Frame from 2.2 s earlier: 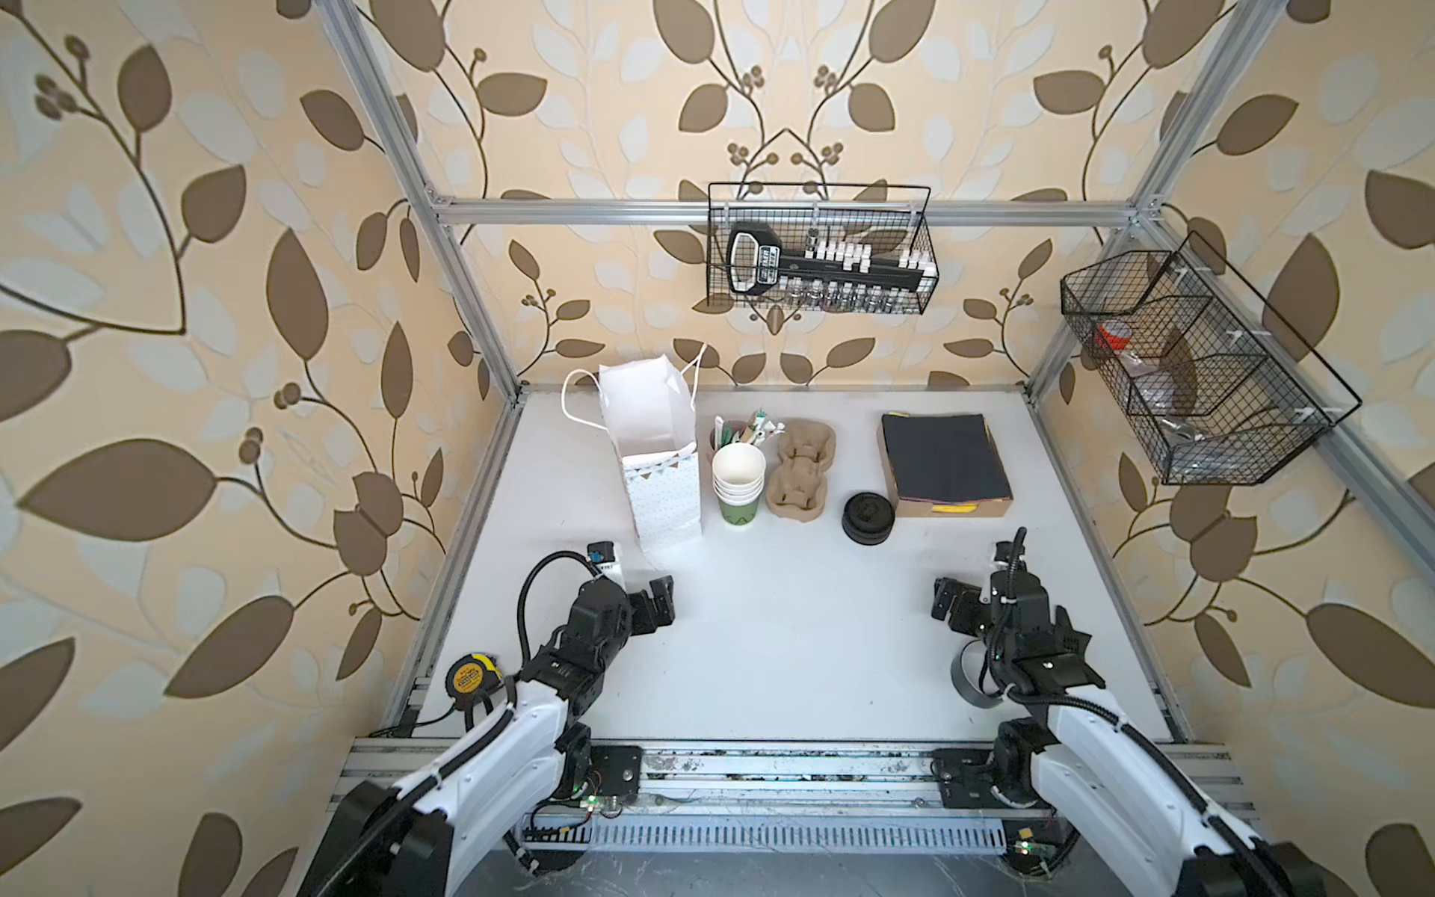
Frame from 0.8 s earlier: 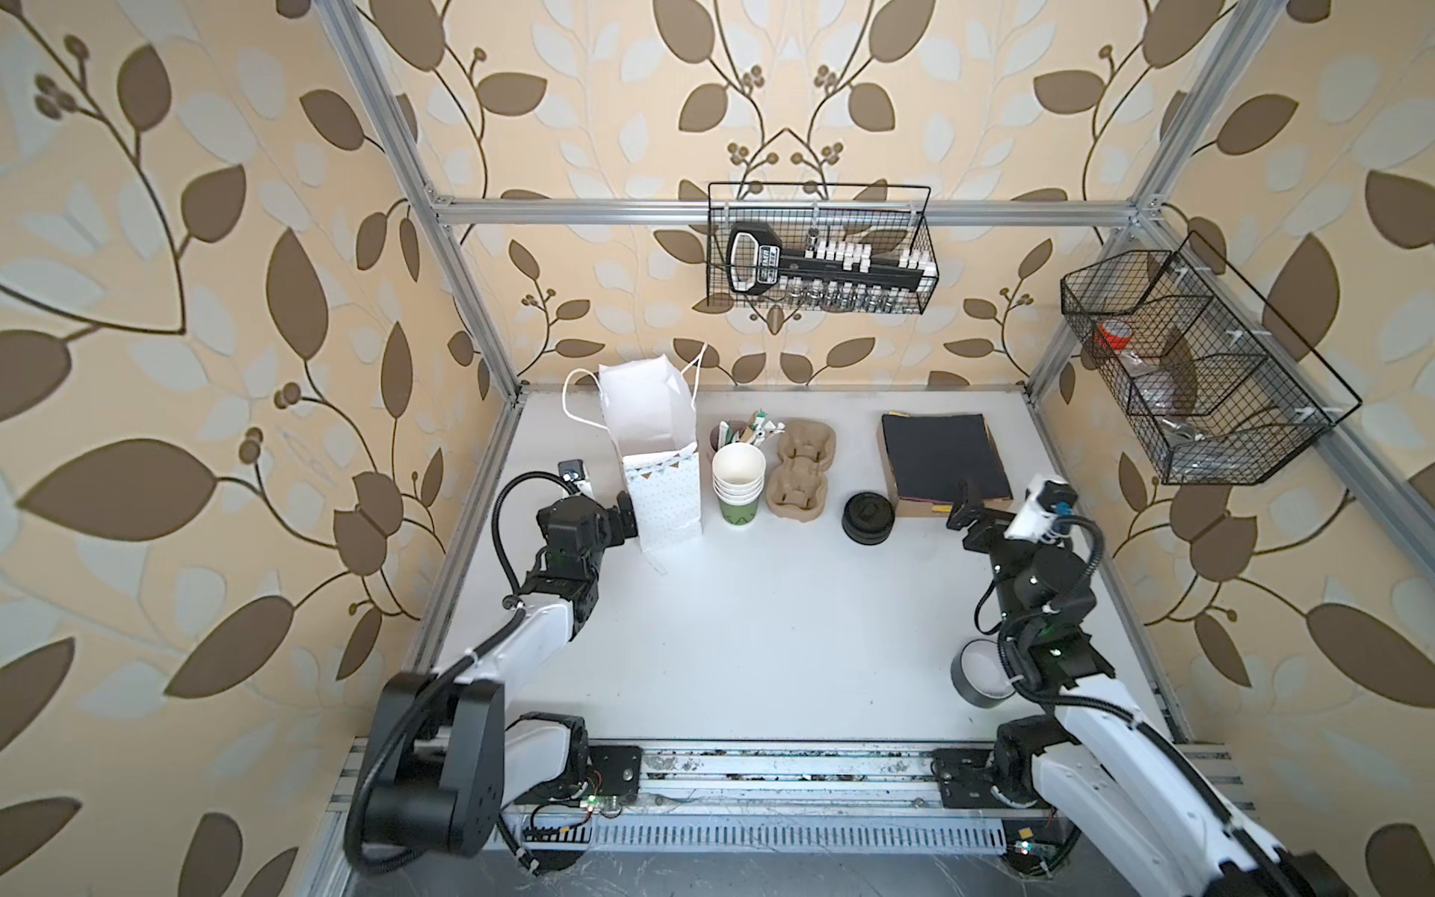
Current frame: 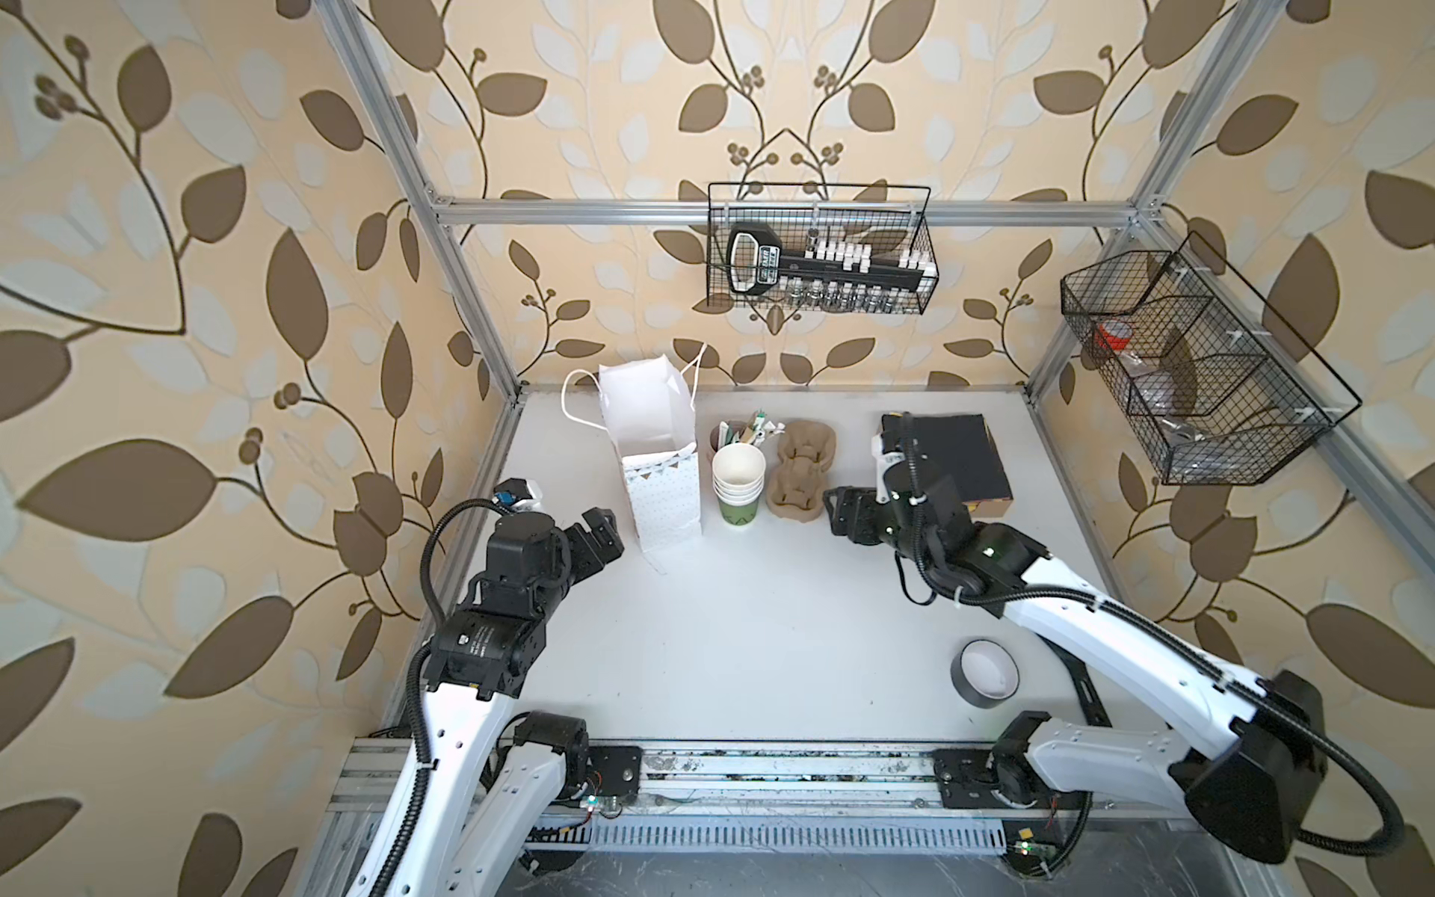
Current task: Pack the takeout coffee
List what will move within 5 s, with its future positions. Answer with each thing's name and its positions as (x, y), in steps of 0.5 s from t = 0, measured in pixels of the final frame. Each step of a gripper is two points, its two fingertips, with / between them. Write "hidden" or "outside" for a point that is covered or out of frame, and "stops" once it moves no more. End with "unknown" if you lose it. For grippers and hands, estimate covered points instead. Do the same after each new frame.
dark paper coffee cup: (738, 471) (738, 471) (738, 471) (738, 471) (736, 471) (732, 472) (734, 465) (741, 445) (761, 442) (803, 508) (830, 566)
robot's right gripper: (827, 494)/(874, 495) (754, 468)/(783, 466) (744, 465)/(765, 463) (750, 463)/(771, 461) (754, 460)/(765, 460) (759, 457)/(761, 457) (754, 457)/(756, 457) (756, 442)/(758, 442) (790, 417)/(791, 417) (873, 564)/(875, 563) (870, 590)/(877, 590)

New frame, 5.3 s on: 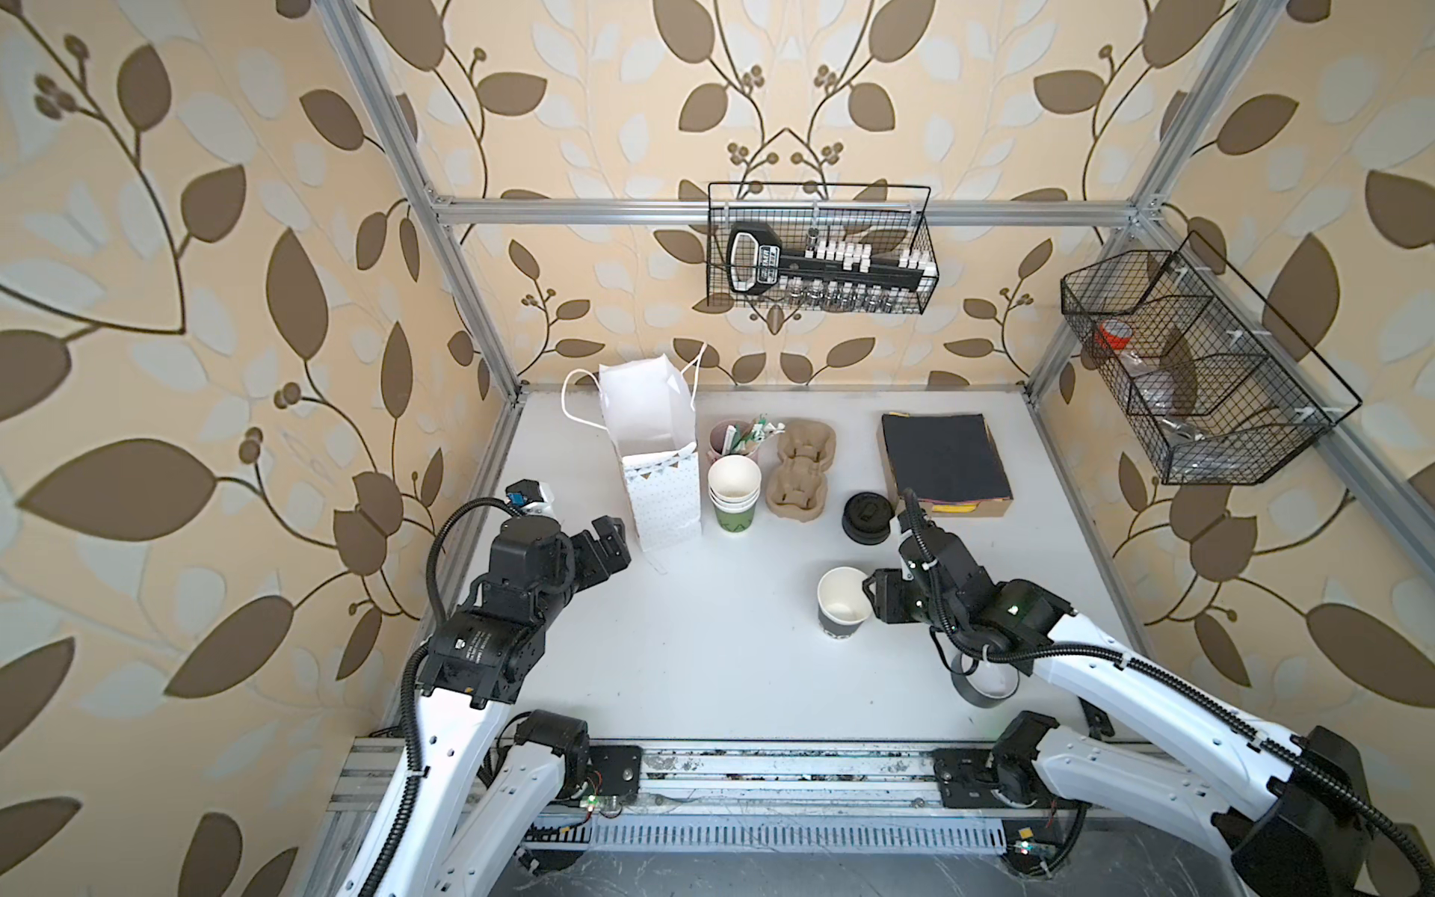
robot's right gripper: (865, 585)/(893, 585) (863, 525)/(911, 524) (854, 524)/(900, 520) (847, 516)/(891, 513) stops

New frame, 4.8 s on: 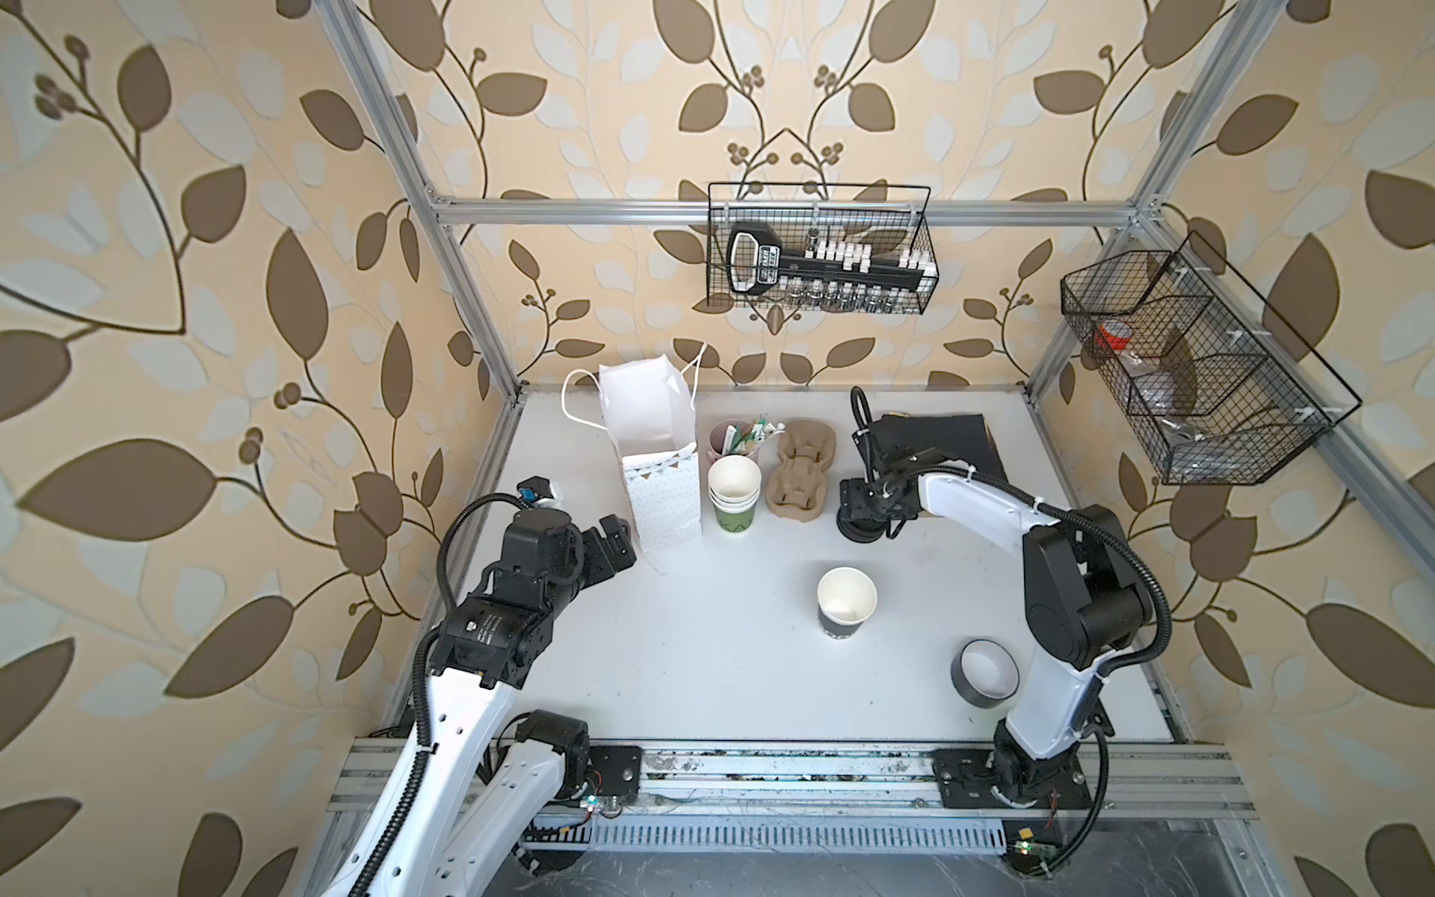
black plastic cup lid: (861, 514) (861, 513) (863, 506) (872, 496) (850, 531) (854, 579) (847, 586) stops
robot's right gripper: (846, 506)/(889, 506) (848, 507)/(884, 507) (850, 504)/(884, 504) (857, 494)/(892, 495) (836, 533)/(872, 524) (840, 583)/(875, 568) (835, 595)/(869, 577) stops

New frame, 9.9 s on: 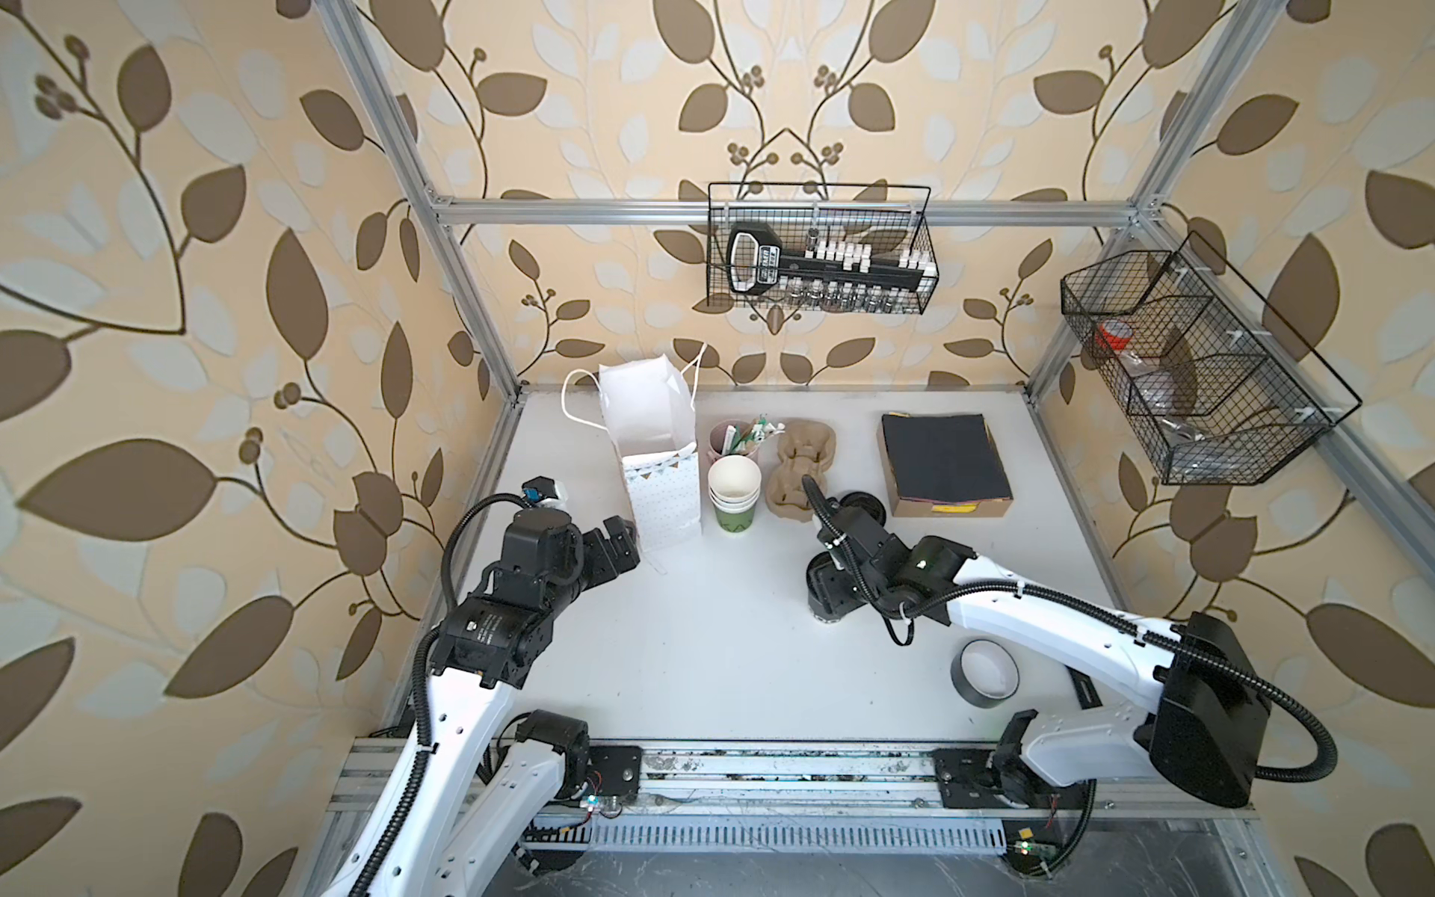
dark paper coffee cup: (834, 588) (834, 606) (836, 614) (838, 615) (841, 617) (838, 620) (832, 621) stops
black plastic cup lid: (834, 579) (834, 597) (836, 605) (838, 606) (841, 608) (838, 611) (832, 612) stops
robot's left gripper: (574, 550)/(631, 527) (597, 557)/(652, 536) (620, 561)/(671, 544) (625, 564)/(677, 549) (627, 565)/(678, 550) (692, 588)/(740, 580) (746, 610)/(790, 606) (761, 604)/(802, 597) (773, 606)/(804, 601) (765, 606)/(801, 602) (760, 588)/(801, 583)
robot's right gripper: (817, 590)/(853, 573) (818, 610)/(856, 589) (817, 619)/(858, 593) (824, 623)/(865, 595) (828, 619)/(863, 595) (828, 623)/(861, 599) (822, 625)/(854, 599) stops

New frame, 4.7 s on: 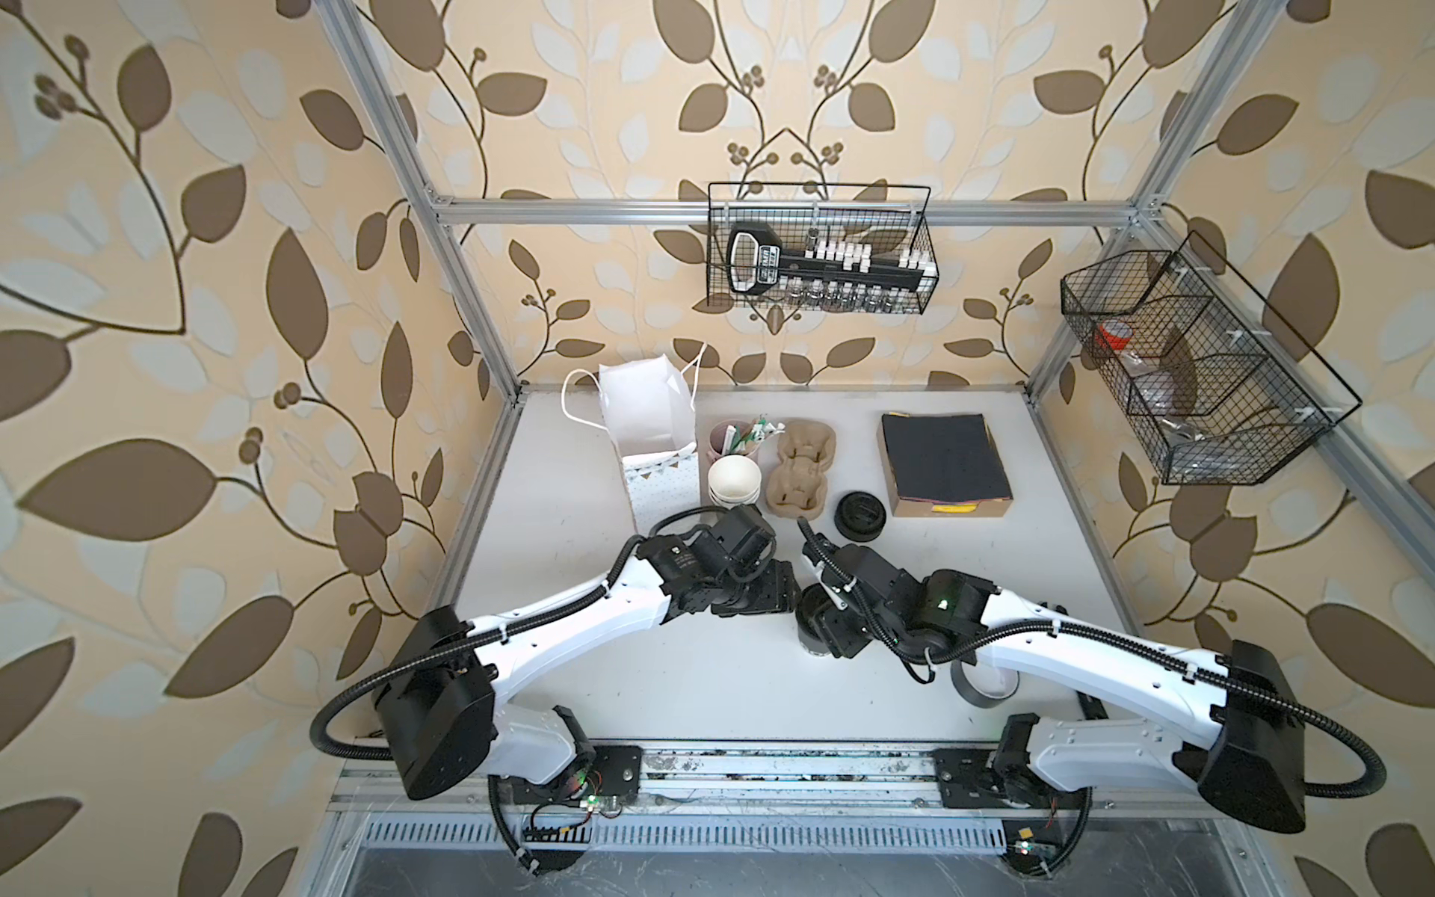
dark paper coffee cup: (825, 619) (821, 615) (831, 611) (911, 569) (954, 552) (966, 551) (966, 552) (966, 552) (966, 552) (966, 552) hidden
black plastic cup lid: (825, 610) (821, 606) (831, 602) (915, 560) (959, 542) (971, 541) hidden hidden (971, 543) (971, 543) hidden
robot's left gripper: (759, 599)/(800, 595) (750, 608)/(791, 603) (717, 596)/(764, 593) (639, 530)/(707, 541) (629, 538)/(696, 555) (625, 540)/(691, 556) (624, 540)/(691, 557) (606, 519)/(675, 527) (577, 517)/(643, 506) (542, 537)/(610, 522) (541, 537)/(610, 524)
robot's right gripper: (813, 625)/(845, 599) (811, 620)/(843, 596) (813, 614)/(847, 594) (895, 561)/(936, 557) (956, 533)/(998, 543) (956, 530)/(1000, 542) (953, 530)/(1004, 543) (883, 506)/(933, 507) (814, 503)/(855, 499) (777, 466)/(809, 467) (785, 453)/(813, 455)

